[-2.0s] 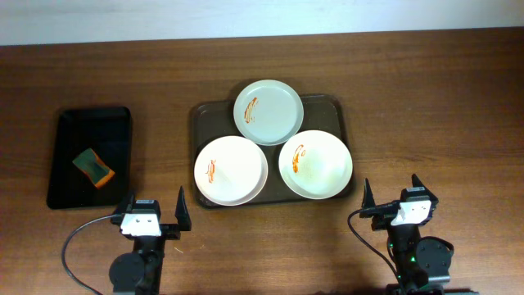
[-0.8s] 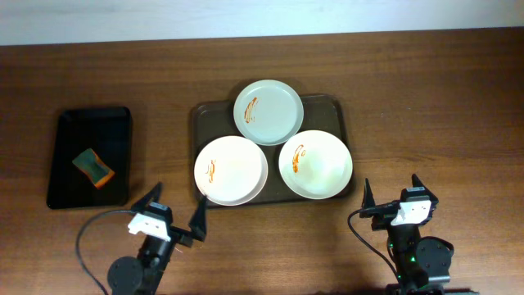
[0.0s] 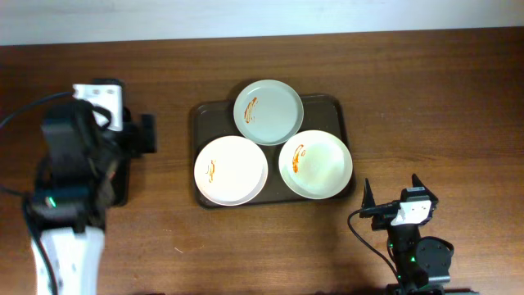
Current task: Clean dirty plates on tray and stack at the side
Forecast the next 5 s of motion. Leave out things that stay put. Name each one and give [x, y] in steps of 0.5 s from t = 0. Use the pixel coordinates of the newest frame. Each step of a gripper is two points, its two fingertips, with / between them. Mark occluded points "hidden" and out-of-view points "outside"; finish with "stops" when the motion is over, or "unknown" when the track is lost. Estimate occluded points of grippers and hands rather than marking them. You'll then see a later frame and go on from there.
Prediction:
green and orange sponge: hidden [93, 167] [94, 173] [95, 172] [93, 171] [88, 173] [68, 140] [50, 102] [93, 99] [232, 166] [234, 181]
robot's left gripper: [97, 114]/[149, 113] [77, 175]/[110, 154] [104, 181]/[105, 180] [93, 169]/[102, 162] [87, 162]/[95, 157] [96, 172]/[96, 172] [75, 131]/[75, 131] [59, 111]/[59, 111] [85, 68]/[85, 68] [242, 164]/[242, 164] [225, 149]/[248, 148]

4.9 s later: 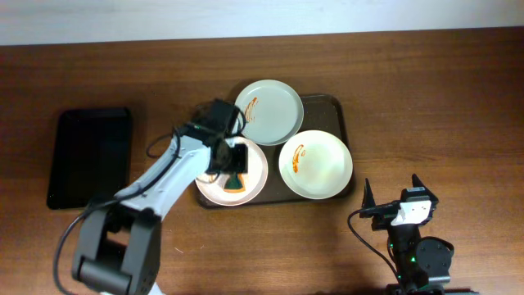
green and orange sponge: [234, 181] [234, 181] [234, 181] [234, 181] [234, 181] [235, 179] [235, 177] [236, 175] [222, 172] [208, 169] hidden
robot's left gripper: [227, 168]/[246, 167] [220, 152]/[248, 151] [216, 178]/[241, 177] [214, 177]/[242, 176] [213, 179]/[240, 178] [213, 174]/[242, 173] [226, 175]/[241, 174] [236, 169]/[237, 169] [199, 172]/[200, 172] [219, 167]/[219, 167] [188, 147]/[188, 147]
robot's right gripper: [368, 180]/[412, 175] [368, 180]/[412, 175] [339, 203]/[372, 172] [283, 134]/[297, 132] [261, 157]/[275, 153] [262, 161]/[271, 159] [264, 162]/[268, 161] [267, 160]/[271, 159] [264, 158]/[267, 158] [265, 159]/[267, 158] [268, 156]/[269, 156]

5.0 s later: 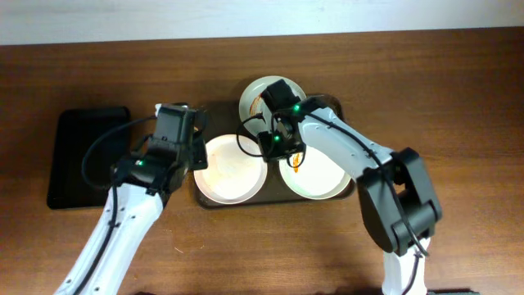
green and orange sponge: hidden [190, 170] [190, 170] [190, 170] [191, 170] [195, 170] [201, 169] [207, 167] [227, 159] [219, 145] [222, 151]
pinkish white plate: [231, 169] [231, 169] [236, 154] [260, 117] [321, 111] [390, 121] stops
pale blue-grey plate: [273, 108] [273, 108] [273, 108] [273, 108] [273, 108] [273, 108] [266, 115] [236, 142] [231, 151] stops
robot's left gripper: [188, 147]/[188, 147] [186, 155]/[186, 155] [187, 157]/[187, 157] [188, 157]/[188, 157] [188, 157]/[188, 157] [195, 156]/[195, 156] [199, 158]/[199, 158] [210, 155]/[210, 155] [231, 151]/[231, 151] [215, 134]/[215, 134] [219, 144]/[227, 142]
robot's right gripper: [268, 156]/[269, 156] [257, 161]/[270, 156] [266, 138]/[266, 138] [291, 96]/[291, 96] [363, 94]/[363, 94] [374, 108]/[403, 118] [291, 116]/[310, 119] [271, 144]/[271, 144] [265, 153]/[265, 153] stops

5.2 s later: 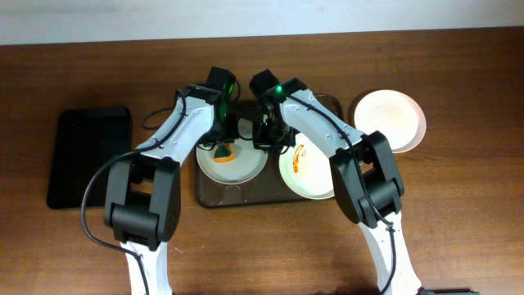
green and orange sponge: [224, 152] [227, 155] [223, 159] [208, 165] [218, 165] [219, 165] [219, 165] [219, 165] [229, 163] [239, 160] [245, 160]
pale blue-grey plate: [232, 151] [234, 149] [244, 139] [272, 110] [325, 91] [391, 120] stops
cream white plate: [315, 165] [315, 165] [315, 165] [315, 165] [315, 165] [315, 165] [315, 165] [315, 165] [295, 161] [273, 157] [256, 156]
robot's left gripper: [218, 141]/[228, 140] [198, 159]/[198, 159] [223, 156]/[223, 156] [203, 155]/[203, 155] [215, 153]/[215, 153] [215, 152]/[215, 152] [215, 151]/[215, 151] [215, 151]/[215, 151] [215, 151]/[215, 151] [218, 151]/[218, 151] [250, 151]/[250, 151]
robot's right gripper: [266, 152]/[267, 152] [264, 152]/[265, 152] [271, 149]/[271, 149] [312, 82]/[312, 82] [363, 70]/[363, 70] [410, 122]/[431, 135] [333, 157]/[354, 155] [343, 164]/[355, 164] [335, 163]/[338, 164] [317, 165]/[318, 165] [288, 156]/[288, 156]

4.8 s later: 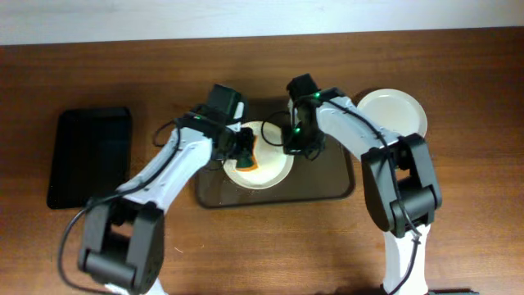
green and orange sponge: [246, 159] [243, 162] [229, 168] [222, 171] [226, 168] [229, 166] [201, 163] [152, 160] [104, 157] stops
cream white plate: [258, 155] [253, 158] [248, 162] [268, 158] [324, 141] [380, 123] [400, 117] [395, 118] [391, 120] stops
robot's left gripper: [245, 148]/[245, 148] [241, 154]/[241, 154] [242, 143]/[242, 143] [202, 152]/[202, 152] [228, 154]/[228, 154] [229, 153]/[229, 153] [229, 152]/[229, 152] [116, 127]/[116, 127] [89, 160]/[99, 150] [91, 160]/[121, 127] [91, 160]/[121, 127]
robot's right gripper: [290, 154]/[290, 154] [287, 156]/[287, 156] [283, 159]/[284, 159] [290, 162]/[290, 162] [390, 74]/[390, 74] [427, 78]/[427, 78] [406, 117]/[423, 125] [264, 145]/[298, 138] [256, 154]/[289, 144] [322, 193]/[367, 181] [329, 193]/[372, 185]

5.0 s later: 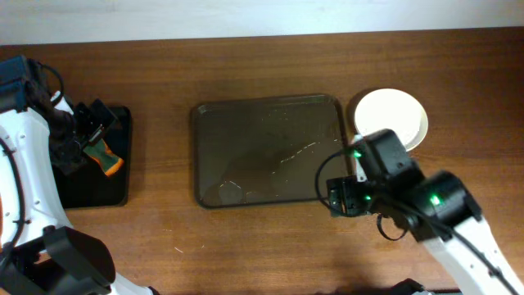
robot's left gripper: [91, 160]/[121, 127] [92, 160]/[121, 127] [92, 160]/[121, 127] [92, 160]/[121, 127] [90, 166]/[121, 133] [129, 187]/[169, 174] [145, 189]/[184, 187] [145, 183]/[188, 187] stops
robot's right gripper: [329, 193]/[372, 185] [351, 186]/[389, 179] [368, 178]/[409, 176] stops

